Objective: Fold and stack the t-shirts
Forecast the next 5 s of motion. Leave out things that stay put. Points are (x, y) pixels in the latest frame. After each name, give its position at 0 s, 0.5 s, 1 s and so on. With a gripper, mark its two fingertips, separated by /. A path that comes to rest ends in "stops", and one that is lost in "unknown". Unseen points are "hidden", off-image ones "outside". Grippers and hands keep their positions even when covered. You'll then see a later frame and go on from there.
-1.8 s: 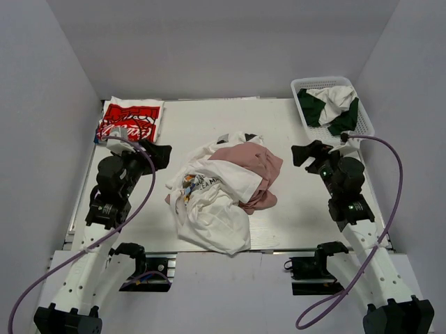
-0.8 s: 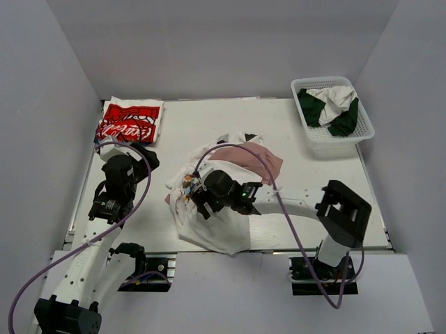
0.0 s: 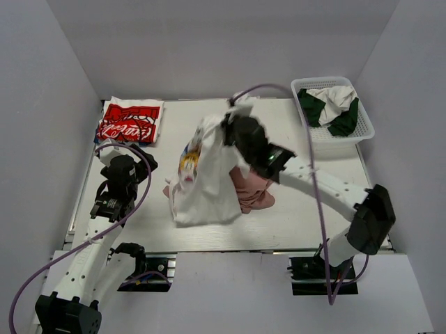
white t-shirt with colourful print: (207, 177) (263, 134) (320, 90) (331, 90) (329, 102) (328, 108) stops
pink t-shirt: (231, 177) (231, 177) (231, 177) (231, 177) (231, 177) (231, 178) (265, 132) (321, 76) (333, 85) (327, 113) (330, 113)
robot's left gripper: (132, 170)/(151, 155) (126, 173)/(146, 156) (123, 174)/(143, 157) (133, 166)/(153, 151) (141, 168)/(162, 156) (135, 169)/(155, 156) (133, 170)/(153, 156) (131, 168)/(151, 153) (138, 169)/(157, 155) (141, 169)/(162, 156) (151, 179)/(172, 169)
robot's right gripper: (224, 125)/(224, 125) (325, 7)/(325, 7) (366, 10)/(366, 10) (313, 106)/(333, 112) (254, 128)/(275, 125) (248, 162)/(248, 162) (287, 71)/(288, 71) outside (355, 72)/(356, 72) (332, 107)/(332, 107) (320, 85)/(343, 93)

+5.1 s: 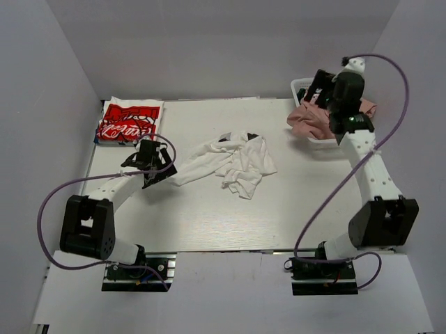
white t-shirt with black print: (228, 161) (228, 162) (227, 163) (224, 165) (219, 172) (215, 181) (222, 194) (238, 203) (241, 201) stops
robot's left gripper: (152, 181)/(173, 172) (167, 176)/(178, 171) (177, 176)/(177, 176) (170, 171)/(170, 171) (120, 115)/(120, 115) outside (45, 122)/(45, 122) (132, 186)/(146, 173) (153, 174)/(173, 161) (219, 196)/(240, 200) (232, 208)/(248, 215)
robot's right gripper: (310, 89)/(333, 96) (237, 169)/(258, 162) (224, 180)/(239, 177) (240, 172)/(240, 172) (308, 131)/(308, 131) (419, 101)/(419, 101) (395, 109)/(395, 109) (294, 128)/(306, 129) (275, 161)/(297, 166) (269, 202)/(287, 211) (271, 200)/(287, 210)

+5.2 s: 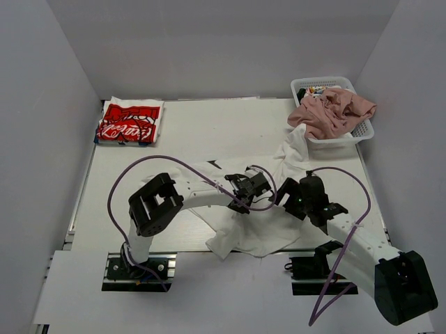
white t-shirt with black print: (240, 199) (237, 191) (236, 191) (236, 191) (236, 191) (235, 191) (229, 180) (227, 171) (227, 171) (227, 178) (224, 189)
robot's left gripper: (238, 207)/(239, 208) (222, 191)/(225, 191) (212, 190)/(212, 190) (205, 189)/(224, 194) (205, 203)/(225, 209) (206, 183)/(206, 183) (205, 84)/(205, 84) (183, 91)/(204, 97) (168, 140)/(189, 140) (156, 184)/(174, 173) (153, 223)/(172, 209)
robot's right gripper: (271, 199)/(287, 209) (279, 204)/(287, 209) (286, 208)/(286, 208) (287, 208)/(287, 208) (287, 208)/(287, 208) (288, 208)/(288, 208) (291, 205)/(291, 205) (287, 199)/(291, 200) (264, 194)/(284, 195) (268, 199)/(288, 203) (275, 175)/(296, 179)

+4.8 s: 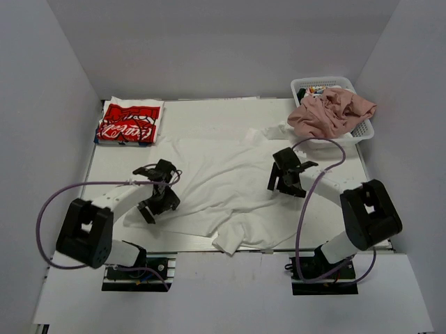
white t-shirt with black print: (224, 189) (224, 189) (224, 187) (222, 167) (223, 158) (224, 154) stops
robot's left gripper: (154, 222)/(173, 209) (156, 187)/(176, 173) (163, 164)/(181, 154) (163, 138)/(180, 128) (170, 126)/(187, 117) (161, 170)/(181, 158) (157, 196)/(176, 183) (157, 198)/(177, 185) (158, 199)/(177, 186) (194, 191)/(213, 185) (212, 197)/(232, 196)
robot's right gripper: (274, 189)/(295, 194) (268, 161)/(289, 163) (274, 181)/(295, 182) (266, 145)/(286, 145) (262, 136)/(282, 132) (246, 192)/(266, 186) (258, 206)/(258, 206) (242, 191)/(252, 184) (245, 198)/(265, 192) (262, 198)/(280, 202) (267, 189)/(273, 191)

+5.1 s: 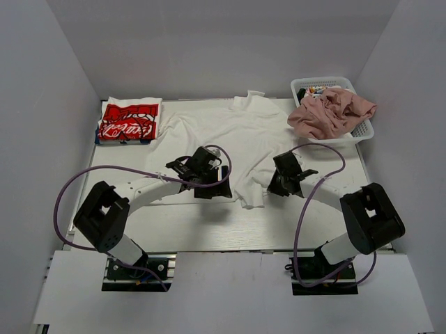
white t-shirt with black print: (223, 154) (226, 154) (231, 157) (231, 157) (230, 156) (229, 154) (229, 154) (229, 154) (229, 154) (231, 155) (235, 158)
robot's left gripper: (212, 197)/(232, 196) (206, 194)/(227, 193) (197, 194)/(220, 193) (178, 197)/(201, 193) (176, 196)/(199, 192) (175, 198)/(198, 194) (159, 211)/(181, 201) (153, 220)/(170, 207) (160, 212)/(160, 211) (157, 208)/(157, 208) (156, 207)/(156, 206)
robot's right gripper: (269, 189)/(271, 190) (291, 182)/(291, 182) (296, 189)/(314, 191) (279, 207)/(284, 206) (286, 188)/(286, 188) (279, 172)/(287, 165) (276, 182)/(298, 177) (282, 194)/(301, 196) (287, 190)/(300, 195) (296, 188)/(296, 188) (320, 190)/(320, 190)

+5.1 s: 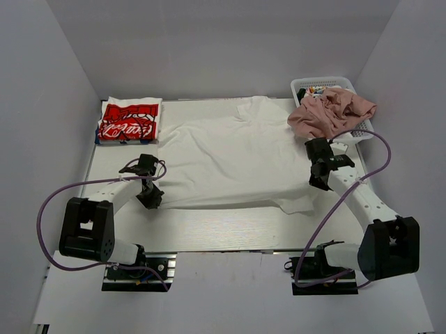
white t-shirt with black print: (236, 159) (236, 160) (236, 160) (236, 162) (237, 164) (237, 160) (237, 151) (237, 148) stops
robot's left gripper: (156, 206)/(156, 206) (156, 204)/(156, 204) (156, 204)/(157, 204) (157, 209)/(158, 209) (156, 210)/(156, 210) (160, 198)/(160, 197) (157, 174)/(157, 173) (145, 160)/(161, 146) (146, 174)/(163, 159) (147, 177)/(164, 163) (161, 168)/(179, 155)
robot's right gripper: (323, 186)/(324, 187) (304, 194)/(318, 199) (294, 208)/(304, 212) (307, 196)/(307, 196) (317, 205)/(317, 205) (308, 186)/(308, 186) (302, 146)/(302, 146) (280, 126)/(295, 133) (267, 154)/(285, 159) (248, 121)/(264, 128) (267, 149)/(285, 155)

